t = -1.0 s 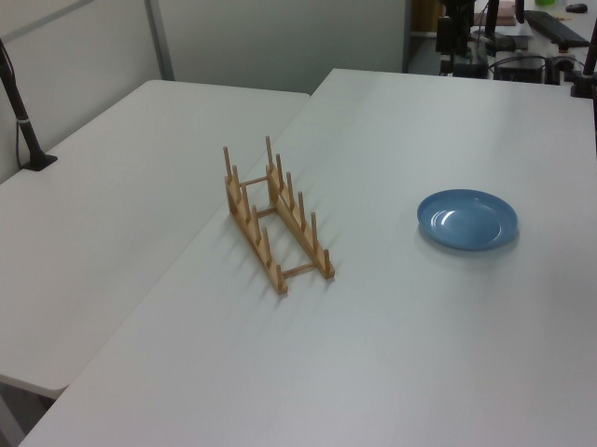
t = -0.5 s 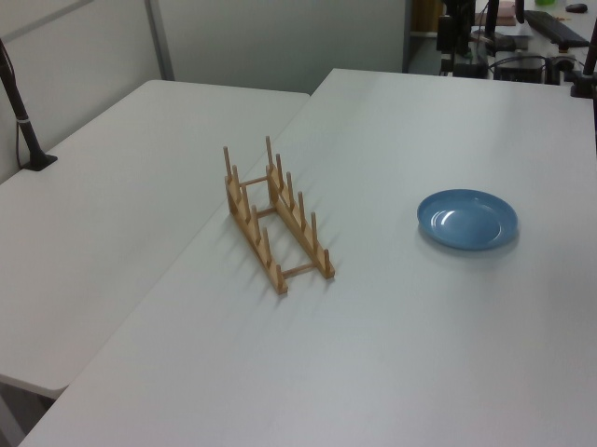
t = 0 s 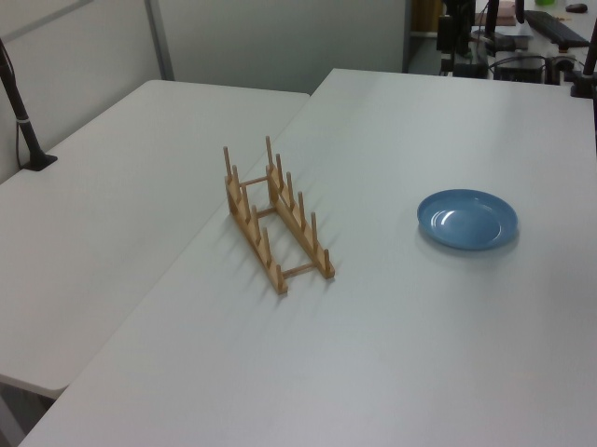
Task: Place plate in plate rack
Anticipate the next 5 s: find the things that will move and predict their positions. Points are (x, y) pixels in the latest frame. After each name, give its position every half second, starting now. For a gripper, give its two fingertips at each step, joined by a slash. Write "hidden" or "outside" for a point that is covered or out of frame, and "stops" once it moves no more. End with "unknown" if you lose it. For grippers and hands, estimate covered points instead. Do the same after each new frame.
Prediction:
blue plate: (467, 220) (467, 220) (467, 220) (467, 220) (467, 219) (466, 218) (450, 210) (409, 153) (341, 107) (293, 96) (272, 106)
gripper: (461, 54)/(447, 71) (461, 57)/(447, 74) (451, 95)/(451, 114) (444, 156)/(449, 178) (448, 187)/(451, 195) (449, 190)/(451, 196) (441, 181)/(442, 183) (411, 115)/(411, 117) (364, 64)/(363, 65) (325, 66)/(324, 67) (306, 73)/(305, 74)

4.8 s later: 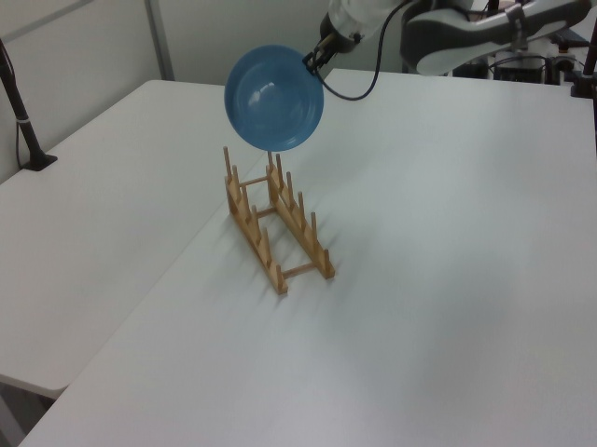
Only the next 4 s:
blue plate: (274, 98) (267, 121) (265, 150) (263, 166) stops
gripper: (313, 69)/(311, 70) (303, 88)/(301, 89) (295, 114)/(293, 116) (299, 109)/(283, 129) (307, 88)/(276, 112) (346, 83)/(316, 102) (423, 83)/(406, 102) (474, 59)/(462, 76) (475, 59)/(464, 75)

